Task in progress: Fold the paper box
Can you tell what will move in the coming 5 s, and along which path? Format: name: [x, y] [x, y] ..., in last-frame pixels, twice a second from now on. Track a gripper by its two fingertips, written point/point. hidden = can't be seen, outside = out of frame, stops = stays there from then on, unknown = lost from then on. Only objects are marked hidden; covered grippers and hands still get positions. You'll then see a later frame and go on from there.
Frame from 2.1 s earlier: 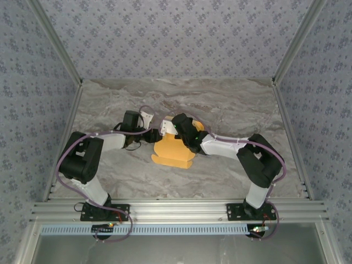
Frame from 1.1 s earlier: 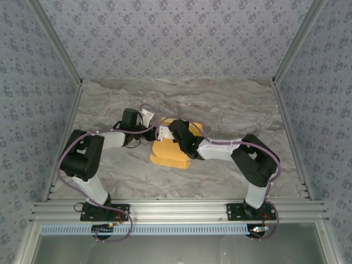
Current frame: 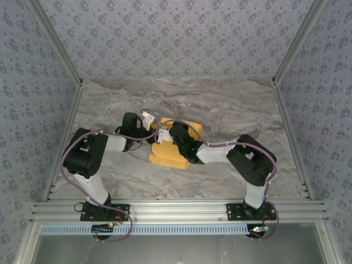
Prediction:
robot's left gripper: [160, 129]/[165, 133] [161, 128]/[165, 131] [161, 127]/[165, 130] [162, 126]/[165, 128] [162, 125]/[163, 125] [162, 124]/[162, 124] [161, 124]/[162, 124] [158, 124]/[163, 125] [155, 127]/[162, 128] [159, 123]/[164, 124] [162, 123]/[163, 124]

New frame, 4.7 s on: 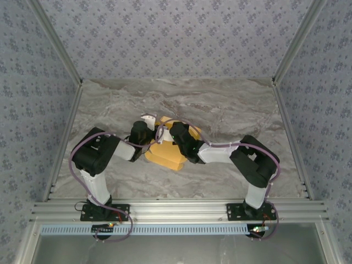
robot's left gripper: [160, 123]/[164, 124] [162, 124]/[163, 124] [158, 125]/[163, 126] [159, 125]/[163, 126] [159, 126]/[164, 127] [162, 126]/[163, 126] [162, 126]/[162, 126] [158, 125]/[158, 125] [158, 126]/[158, 127] [163, 128]/[163, 128] [163, 130]/[163, 130]
robot's right gripper: [176, 123]/[176, 123] [176, 123]/[176, 123] [176, 123]/[176, 123] [176, 123]/[176, 123] [177, 123]/[177, 123] [177, 123]/[177, 123] [177, 123]/[177, 122] [177, 125]/[180, 118] [178, 122]/[185, 113] [167, 118]/[175, 114] [166, 123]/[172, 119]

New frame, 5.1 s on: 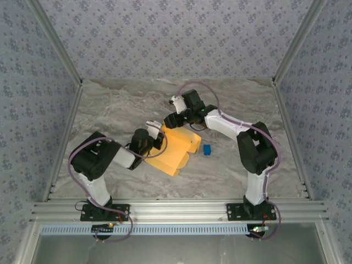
orange paper box: [172, 147] [172, 148] [173, 148] [173, 146] [172, 137] [169, 138] stops
robot's left gripper: [163, 130]/[164, 130] [163, 132]/[163, 132] [164, 131]/[164, 132] [162, 130]/[162, 130] [156, 124]/[157, 124] [153, 125]/[153, 125] stops
robot's right gripper: [165, 123]/[172, 120] [165, 123]/[172, 120] [168, 120]/[175, 118] [184, 120]/[194, 118] [179, 112]/[191, 111] [177, 119]/[189, 118] [174, 119]/[185, 119] [176, 115]/[184, 118] [181, 116]/[191, 117] [177, 137]/[188, 136] [179, 138]/[191, 137]

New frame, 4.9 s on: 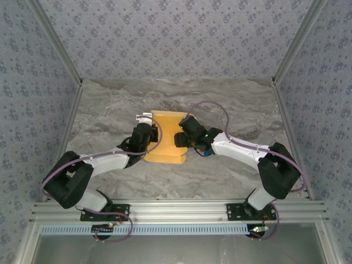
robot's right gripper: [178, 139]/[191, 138] [177, 134]/[189, 133] [175, 132]/[186, 130] [174, 133]/[183, 131] [177, 135]/[186, 132] [179, 138]/[190, 136] [173, 131]/[183, 129] [180, 130]/[190, 124] [200, 123]/[208, 120] [188, 127]/[193, 124] [184, 126]/[190, 122]

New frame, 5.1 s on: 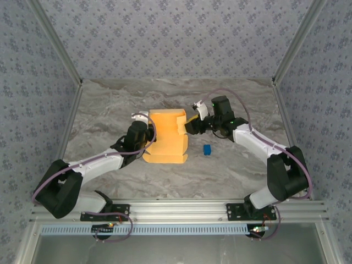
robot's right gripper: [184, 126]/[189, 122] [181, 123]/[186, 120] [183, 118]/[186, 116] [186, 114]/[189, 113] [186, 115]/[189, 114] [185, 120]/[193, 118] [185, 125]/[191, 123] [188, 122]/[191, 121] [185, 124]/[194, 122] [177, 125]/[191, 121] [190, 111]/[201, 109]

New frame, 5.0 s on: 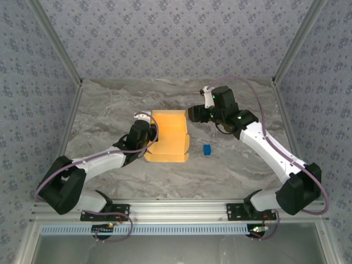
orange paper box: [168, 136] [170, 136] [174, 140] [177, 144] [177, 145] [177, 147] [172, 142] [168, 144] [169, 150] [173, 153] [178, 152]
robot's left gripper: [154, 124]/[154, 124] [155, 123]/[155, 123] [163, 126]/[163, 126] [166, 130]/[166, 130] [166, 132]/[166, 132] [165, 132]/[165, 132] [163, 128]/[163, 128] [159, 134]/[160, 134] [161, 146]/[161, 146] [167, 145]/[168, 146] [171, 142]/[172, 143]
robot's right gripper: [190, 111]/[201, 109] [185, 113]/[196, 113] [196, 116]/[207, 117] [195, 125]/[204, 126] [193, 128]/[200, 129] [193, 125]/[203, 126] [200, 117]/[211, 116] [201, 119]/[213, 118] [204, 122]/[215, 121] [217, 127]/[229, 127] [222, 130]/[234, 132]

